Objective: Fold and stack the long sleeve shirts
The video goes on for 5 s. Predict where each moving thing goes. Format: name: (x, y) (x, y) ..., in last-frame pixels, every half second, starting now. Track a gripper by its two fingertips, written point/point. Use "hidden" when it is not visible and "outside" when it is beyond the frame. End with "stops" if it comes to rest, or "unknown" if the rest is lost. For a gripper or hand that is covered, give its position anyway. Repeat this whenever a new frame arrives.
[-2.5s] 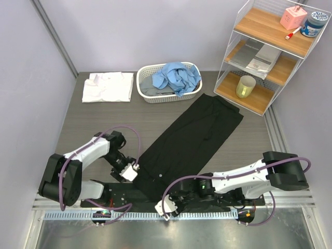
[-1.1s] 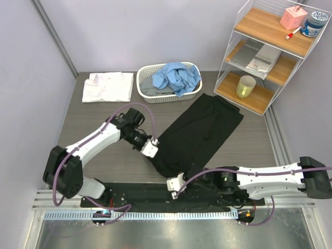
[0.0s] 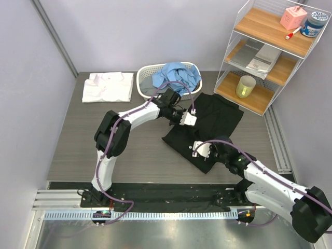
black long sleeve shirt: (204, 132) (204, 132) (204, 132) (204, 132) (191, 136) (172, 151) (169, 151) (168, 149) (167, 145) stops
robot's left gripper: (185, 125)/(185, 125) (183, 117)/(182, 126) (167, 96)/(172, 111) (151, 107)/(159, 121) (133, 116)/(144, 128) (124, 114)/(138, 125) (134, 130)/(141, 137) (145, 144)/(147, 149) (146, 156)/(148, 161) (142, 144)/(147, 149) (143, 147)/(148, 148)
robot's right gripper: (213, 150)/(213, 149) (214, 153)/(217, 143) (215, 131)/(226, 120) (201, 124)/(211, 120) (192, 130)/(200, 125) (175, 151)/(179, 144) (191, 145)/(194, 142) (196, 143)/(198, 142) (183, 129)/(185, 127) (179, 124)/(183, 120) (186, 147)/(193, 145)

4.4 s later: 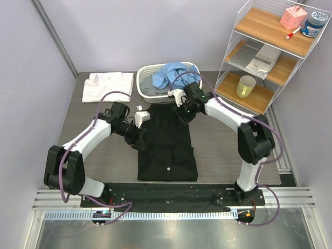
robot's left gripper: (141, 143)/(147, 149) (144, 147)/(149, 148) (141, 150)/(146, 152) (144, 150)/(144, 150) (139, 147)/(143, 149) (143, 149)/(147, 150) (142, 150)/(142, 150) (142, 142)/(142, 142) (137, 141)/(142, 143) (141, 139)/(146, 140) (143, 132)/(149, 133)
robot's right gripper: (178, 125)/(182, 121) (187, 148)/(194, 145) (177, 148)/(182, 144) (177, 151)/(181, 147) (177, 154)/(181, 149) (178, 156)/(182, 151) (176, 160)/(179, 154) (171, 164)/(173, 158) (178, 151)/(183, 145) (179, 145)/(185, 140) (179, 135)/(185, 131)

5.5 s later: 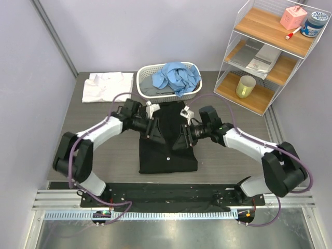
robot's left gripper: (161, 141)/(165, 141) (163, 149)/(167, 148) (162, 147)/(166, 146) (156, 161)/(160, 156) (148, 170)/(154, 164) (152, 142)/(158, 141) (146, 136)/(153, 140) (143, 139)/(149, 144) (144, 141)/(144, 141) (143, 135)/(143, 135) (148, 139)/(155, 139)
robot's right gripper: (173, 148)/(175, 146) (172, 166)/(174, 167) (172, 165)/(174, 164) (173, 160)/(175, 160) (174, 167)/(177, 168) (180, 150)/(185, 148) (185, 145)/(192, 142) (185, 144)/(187, 143) (186, 137)/(186, 136) (189, 134)/(189, 134) (181, 137)/(191, 133)

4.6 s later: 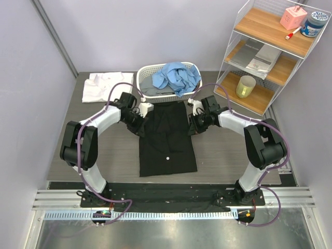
robot's left gripper: (142, 134)/(145, 136) (153, 154)/(159, 153) (158, 170)/(165, 164) (155, 161)/(161, 157) (126, 121)/(131, 114) (125, 124)/(131, 120) (123, 127)/(131, 124) (122, 129)/(131, 126) (122, 128)/(131, 126) (120, 124)/(130, 123) (122, 125)/(132, 124)
robot's right gripper: (188, 134)/(189, 134) (175, 147)/(183, 144) (166, 165)/(173, 169) (169, 161)/(176, 166) (153, 169)/(159, 167) (152, 164)/(158, 165) (149, 156)/(154, 158) (145, 158)/(151, 159) (138, 173)/(143, 170) (145, 168)/(150, 168) (182, 168)/(187, 170)

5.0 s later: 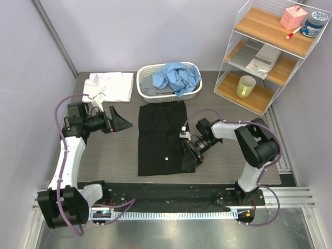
black long sleeve shirt: (165, 140) (165, 140) (165, 140) (165, 140) (165, 140) (164, 140) (165, 140) (166, 143) (166, 147) (166, 151) (166, 157)
robot's left gripper: (122, 125)/(132, 124) (123, 124)/(132, 123) (136, 131)/(146, 146) (156, 156)/(155, 176) (166, 164)/(163, 182) (166, 164)/(164, 176) (163, 167)/(163, 169) (167, 177)/(167, 177) (169, 171)/(169, 171) (163, 145)/(163, 145) (158, 141)/(158, 151)
robot's right gripper: (182, 168)/(187, 170) (183, 170)/(190, 172) (181, 160)/(186, 161) (165, 138)/(170, 138) (162, 142)/(166, 142) (162, 142)/(165, 142) (162, 143)/(165, 142) (163, 151)/(167, 151) (164, 129)/(168, 126) (166, 135)/(170, 133) (168, 138)/(171, 137)

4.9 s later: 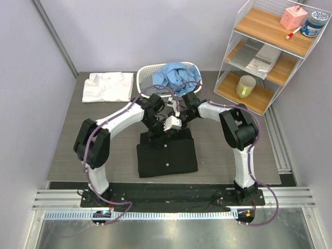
black long sleeve shirt: (167, 154) (162, 168) (162, 169) (163, 168) (164, 165) (163, 163) (163, 162) (163, 161) (163, 159) (164, 155) (165, 145)
robot's left gripper: (161, 140)/(161, 148) (154, 150)/(156, 161) (158, 152)/(158, 162) (160, 156)/(160, 158) (163, 150)/(163, 150) (162, 144)/(162, 144) (159, 134)/(159, 140) (147, 130)/(149, 137) (144, 139)/(146, 144) (142, 136)/(142, 136) (141, 128)/(143, 129)
robot's right gripper: (167, 136)/(170, 134) (168, 151)/(171, 148) (166, 133)/(169, 132) (166, 143)/(167, 143) (166, 144)/(167, 144) (166, 145)/(167, 145) (173, 133)/(176, 132) (184, 134)/(189, 131) (186, 145)/(188, 144) (187, 138)/(187, 138) (185, 129)/(186, 128)

